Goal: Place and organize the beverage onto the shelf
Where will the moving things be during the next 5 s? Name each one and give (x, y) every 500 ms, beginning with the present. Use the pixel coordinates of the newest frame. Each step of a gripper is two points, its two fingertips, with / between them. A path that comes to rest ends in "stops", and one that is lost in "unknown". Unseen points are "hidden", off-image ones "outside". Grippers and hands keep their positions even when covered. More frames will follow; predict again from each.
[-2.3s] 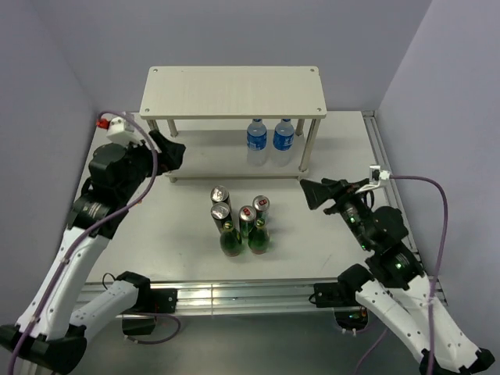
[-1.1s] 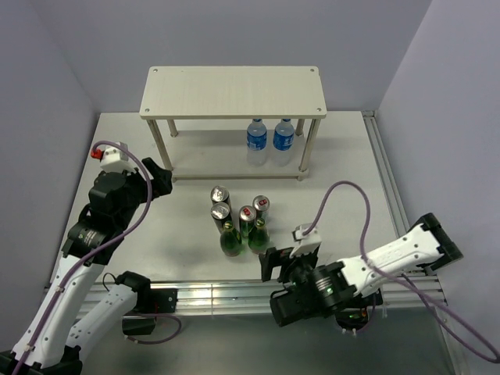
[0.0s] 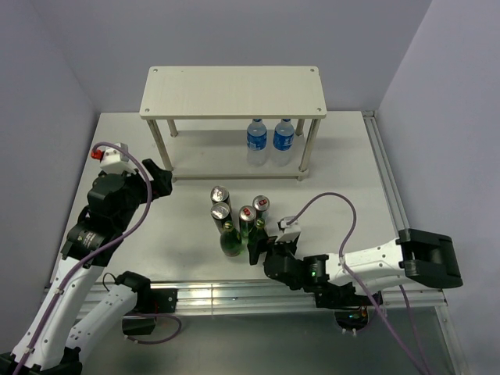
green glass bottle: (259, 237) (259, 237) (259, 236) (255, 232) (244, 216) (223, 177) (214, 155) (212, 152) (212, 154) (212, 148) (211, 146)
robot's right gripper: (248, 244)/(273, 241) (245, 242)/(270, 237) (246, 239)/(268, 235) (249, 249)/(271, 244) (229, 228)/(254, 220) (209, 178)/(234, 171) (208, 160)/(230, 154) (203, 158)/(225, 152) (205, 165)/(226, 160) (202, 152)/(223, 150) (202, 150)/(223, 149)

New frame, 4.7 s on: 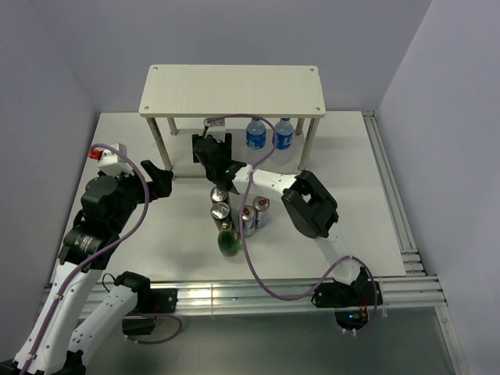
robot's left gripper: (143, 176)/(171, 172) (142, 175)/(170, 171) (141, 176)/(168, 171) (140, 176)/(168, 171) (138, 177)/(165, 170) (160, 175)/(186, 175) (216, 234)/(248, 241) (197, 254)/(227, 258) (207, 254)/(232, 260) (215, 239)/(241, 246) (220, 236)/(242, 241)
robot's right gripper: (200, 147)/(221, 146) (201, 150)/(224, 149) (197, 148)/(222, 147) (203, 156)/(230, 154) (205, 165)/(233, 163) (238, 189)/(270, 187) (265, 215)/(295, 216) (271, 227)/(300, 228) (269, 232)/(299, 232) (270, 234)/(300, 235) (275, 235)/(304, 236)

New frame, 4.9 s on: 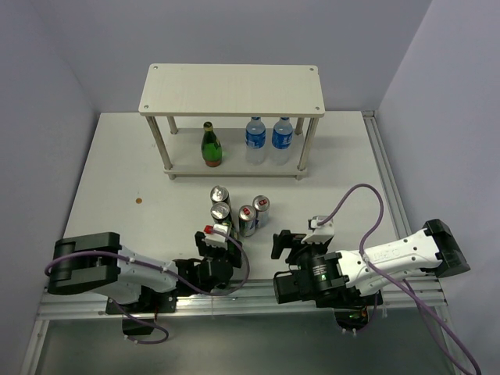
green glass bottle: (228, 240) (224, 239) (209, 231) (188, 193) (185, 166) (186, 151) (186, 146) stops
robot's left gripper: (217, 237)/(241, 243) (223, 232)/(242, 236) (205, 239)/(227, 242) (180, 195)/(202, 194) (177, 171)/(198, 170) (179, 160)/(199, 159) (178, 152)/(197, 150) (178, 150)/(199, 148) (172, 148)/(198, 144) (172, 164)/(199, 159) (182, 190)/(209, 189)

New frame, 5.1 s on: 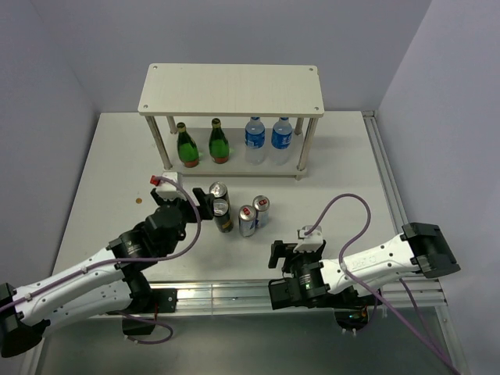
black can with yellow band: (221, 216) (221, 216) (221, 216) (220, 216) (220, 216) (194, 156) (167, 93) (159, 67) stops
robot's left gripper: (185, 194)/(212, 194) (205, 216)/(229, 223) (207, 226)/(232, 230) (217, 218)/(234, 220) (213, 220)/(230, 222) (172, 135)/(192, 132) (155, 89)/(175, 85) (155, 78)/(175, 74) (156, 84)/(182, 80) (153, 93)/(184, 88) (146, 116)/(178, 108)

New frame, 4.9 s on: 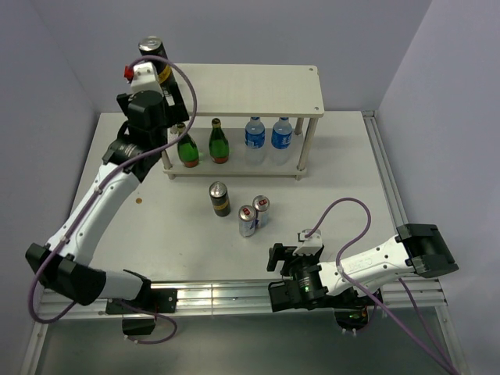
black can with yellow band: (220, 199) (220, 199) (220, 199) (220, 199) (219, 186) (198, 121) (196, 83) (194, 71) (190, 69) stops
robot's left gripper: (146, 109)/(178, 102) (175, 188)/(201, 183) (198, 221)/(223, 220) (208, 210)/(234, 209) (212, 201)/(228, 201) (200, 129)/(220, 127) (187, 91)/(207, 89) (186, 86)/(206, 84) (181, 83)/(211, 79) (184, 90)/(216, 87) (182, 127)/(215, 125)

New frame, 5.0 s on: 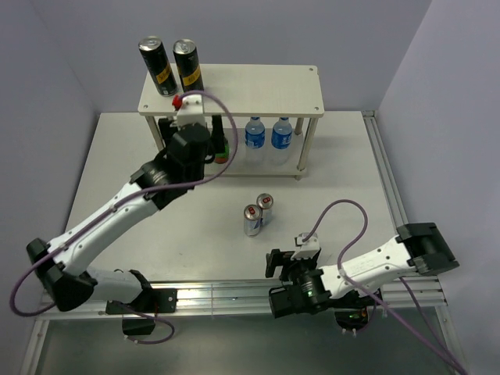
silver and blue can with red tab: (252, 220) (252, 220) (252, 220) (244, 210) (223, 203) (207, 202) (205, 202) (207, 203) (211, 202) (212, 204) (214, 205)
silver and blue can with red tab: (264, 209) (264, 209) (264, 209) (264, 209) (264, 209) (264, 209) (264, 204) (276, 157) (295, 85) (300, 78) (293, 76)
robot's left gripper: (181, 132)/(214, 130) (205, 216)/(233, 223) (231, 231)/(256, 241) (240, 213)/(256, 217) (218, 205)/(233, 207) (205, 206)/(221, 206) (204, 206)/(219, 206) (205, 207)/(221, 208) (210, 209)/(225, 210) (212, 210)/(228, 212) (214, 212)/(229, 213)
robot's right gripper: (268, 254)/(295, 253) (272, 249)/(297, 248) (273, 249)/(299, 248) (272, 250)/(297, 249) (260, 231)/(285, 230) (246, 221)/(272, 219) (254, 209)/(269, 209) (254, 164)/(273, 165) (280, 83)/(302, 87) (285, 86)/(304, 89) (275, 85)/(303, 90)

